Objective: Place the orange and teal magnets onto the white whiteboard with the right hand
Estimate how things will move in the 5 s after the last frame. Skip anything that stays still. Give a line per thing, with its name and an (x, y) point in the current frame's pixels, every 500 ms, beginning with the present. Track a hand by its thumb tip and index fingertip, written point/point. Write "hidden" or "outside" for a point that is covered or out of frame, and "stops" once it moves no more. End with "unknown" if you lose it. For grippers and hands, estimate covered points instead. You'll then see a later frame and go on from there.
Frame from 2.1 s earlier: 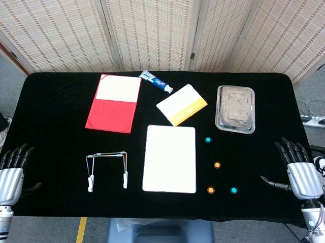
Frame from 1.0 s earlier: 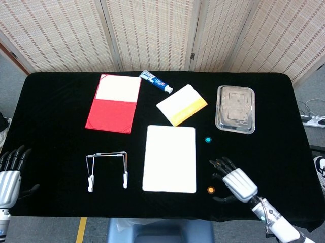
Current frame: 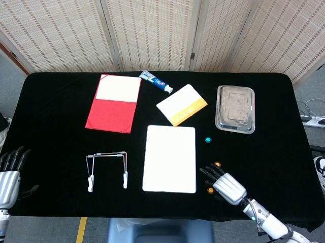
orange round magnet: (211, 190) (211, 190) (210, 190) (190, 180) (171, 177) (167, 178) stops
orange round magnet: (217, 165) (217, 165) (217, 165) hidden (217, 165) (217, 165) (217, 165) (217, 165) (217, 166) (199, 170) (181, 178)
right robot hand: (214, 195)/(205, 182) (212, 193)/(206, 182) (211, 193)/(206, 182) (192, 184)/(186, 175) (176, 178)/(166, 167) (189, 174)/(178, 159) (221, 172)/(216, 157) (220, 170)/(216, 158) (219, 169)/(216, 159) (202, 173)/(197, 164) (184, 181)/(178, 173)

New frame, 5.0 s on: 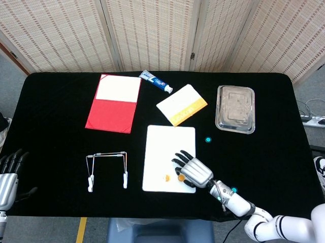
teal round magnet: (234, 190) (234, 190) hidden hidden (234, 190) (234, 190) (230, 186) (207, 166) (179, 157) (169, 157) (168, 157)
left robot hand: (37, 188)/(28, 152) (37, 188)/(28, 152) (40, 187)/(32, 151) (43, 185)/(36, 150) (45, 185)/(39, 149) (45, 185)/(39, 149) (44, 185)/(38, 150) (42, 186)/(35, 151) (38, 187)/(30, 152) (38, 188)/(29, 152) (40, 187)/(33, 151)
right robot hand: (184, 181)/(178, 173) (184, 179)/(171, 164) (211, 182)/(204, 170) (230, 193)/(225, 180) (236, 195)/(232, 185) (236, 195)/(232, 185) (232, 190)/(228, 180) (209, 170)/(204, 161) (181, 160)/(176, 153) (174, 157)/(163, 140) (202, 147)/(196, 134)

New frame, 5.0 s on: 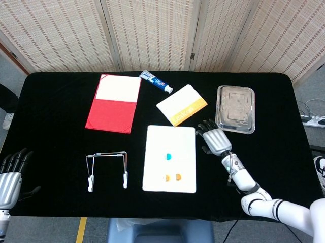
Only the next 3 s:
teal round magnet: hidden (208, 140) (208, 139) (207, 139) (196, 145) (181, 153) (177, 154)
right robot hand: (202, 147)/(196, 134) (210, 144)/(206, 134) (209, 143)/(206, 135) (208, 143)/(205, 135) (198, 149)/(194, 141) (183, 157)/(176, 148) (179, 160)/(168, 146)

